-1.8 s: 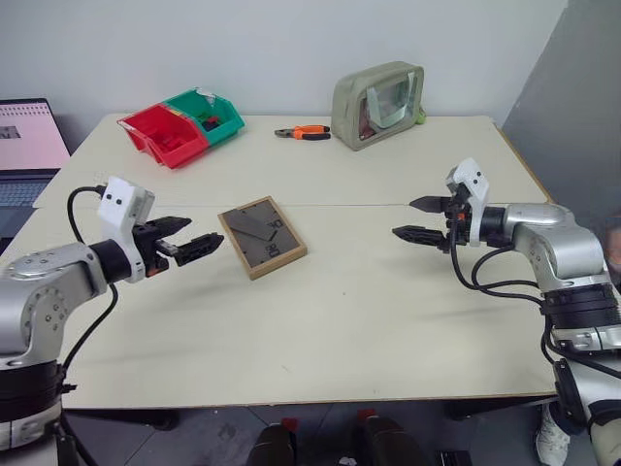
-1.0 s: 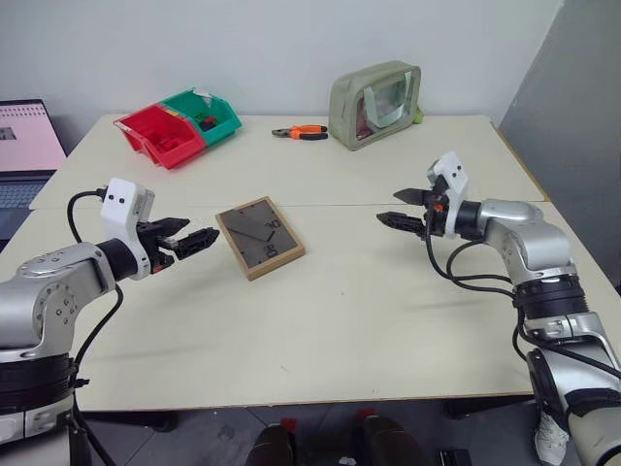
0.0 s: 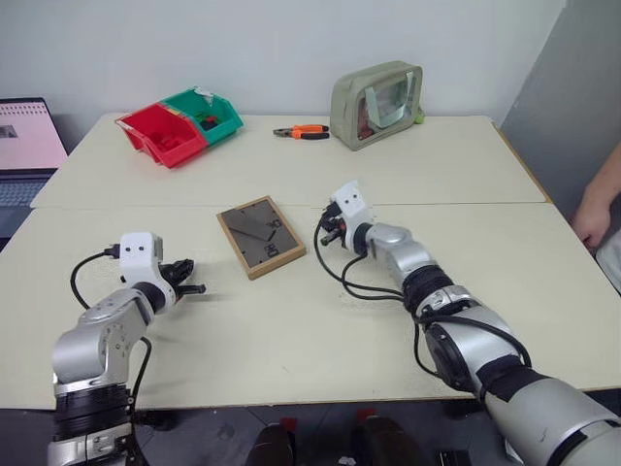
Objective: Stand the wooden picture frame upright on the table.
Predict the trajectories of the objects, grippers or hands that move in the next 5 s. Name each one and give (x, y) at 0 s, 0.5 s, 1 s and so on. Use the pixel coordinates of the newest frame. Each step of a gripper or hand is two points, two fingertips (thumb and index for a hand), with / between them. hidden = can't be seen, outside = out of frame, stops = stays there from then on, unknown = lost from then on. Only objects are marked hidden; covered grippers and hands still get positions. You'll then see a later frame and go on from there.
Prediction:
wooden picture frame: (261, 237) (268, 236) (273, 240) (291, 265) (295, 281) (297, 291) (298, 292) (298, 292) (300, 291) (302, 290) (299, 271)
left gripper: (189, 263)/(194, 263) (236, 249)/(241, 249) (241, 253)/(244, 253) (255, 279)/(259, 279) (258, 291)/(261, 291) (254, 302)/(258, 302) (251, 302)/(256, 303) (267, 302)/(272, 301) (285, 308)/(291, 305) (303, 313)/(309, 310) (306, 303)/(311, 301)
right gripper: (324, 217)/(321, 221) (305, 229)/(303, 233) (310, 240)/(307, 243) (327, 269)/(324, 271) (332, 290)/(329, 292) (342, 295)/(339, 297) (354, 281)/(351, 283) (355, 277)/(352, 278) (348, 280)/(346, 281) (342, 282)/(339, 284) (357, 267)/(354, 269)
human hand: (576, 243)/(588, 246) (610, 271)/(616, 280) outside outside outside (595, 264)/(606, 269) (602, 268)/(612, 273) outside outside (604, 269)/(614, 277) outside

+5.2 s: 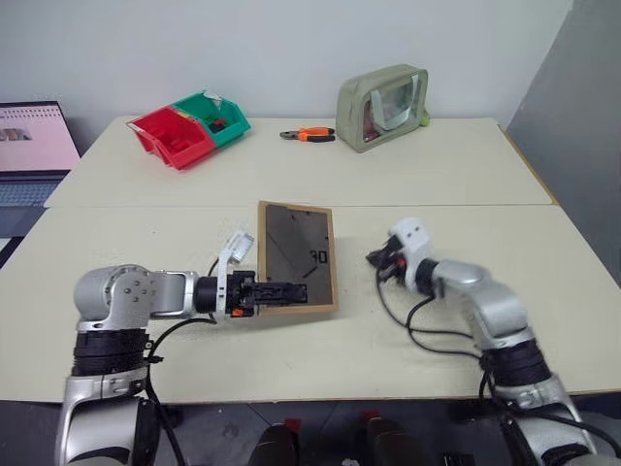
wooden picture frame: (297, 258) (294, 197) (300, 200) (309, 202) (305, 206) (313, 215) (318, 224) (323, 233) (328, 229) (315, 209) (279, 240)
left gripper: (303, 294)/(308, 293) (298, 239)/(304, 241) (301, 242)/(307, 244) (309, 246)/(314, 248) (309, 249)/(314, 252) (316, 252)/(322, 249) (319, 260)/(326, 257) (322, 268)/(330, 264) (292, 271)/(310, 257) (211, 256)/(245, 259) (209, 259)/(247, 277)
right gripper: (369, 255)/(365, 257) (343, 173)/(329, 192) (305, 173)/(287, 197) (312, 186)/(295, 211) (384, 206)/(371, 231) (378, 226)/(385, 183) (367, 227)/(370, 196) (356, 228)/(354, 208) (348, 225)/(344, 216) (331, 223)/(327, 237) (305, 256)/(298, 268)
human hand: outside outside outside outside outside (615, 258)/(619, 264) outside outside outside (584, 250)/(591, 261) (602, 266)/(608, 278)

